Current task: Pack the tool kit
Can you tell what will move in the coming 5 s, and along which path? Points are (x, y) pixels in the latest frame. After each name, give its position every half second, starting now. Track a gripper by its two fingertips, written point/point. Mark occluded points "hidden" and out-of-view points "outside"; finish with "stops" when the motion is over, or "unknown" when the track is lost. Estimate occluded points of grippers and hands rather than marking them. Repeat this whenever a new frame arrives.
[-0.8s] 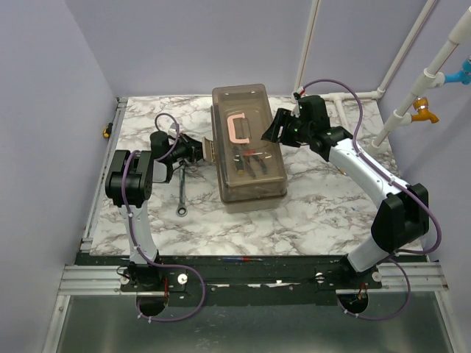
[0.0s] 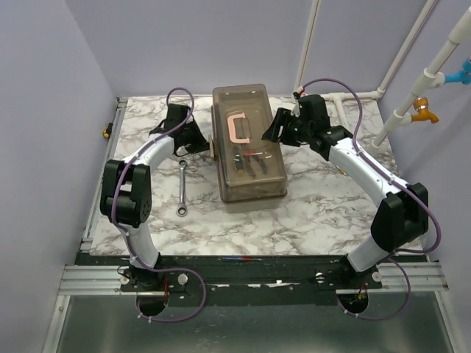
translucent brown toolbox with pink handle: (248, 147) (249, 147) (249, 147) (254, 146) (255, 145) stops
robot's left gripper: (211, 147)/(211, 147) (208, 149)/(208, 149) (212, 155)/(212, 155) (222, 156)/(222, 156) (209, 137)/(212, 135) (171, 141)/(184, 135) (156, 169)/(179, 164) (153, 161)/(177, 162) (147, 156)/(172, 157) stops
robot's right gripper: (263, 137)/(276, 140) (264, 137)/(277, 139) (264, 137)/(277, 140) (267, 134)/(280, 138) (271, 128)/(292, 133) (321, 120)/(345, 129) (319, 159)/(342, 163) (317, 168)/(340, 169) (317, 169)/(338, 171) (318, 161)/(342, 164) (318, 161)/(342, 164)

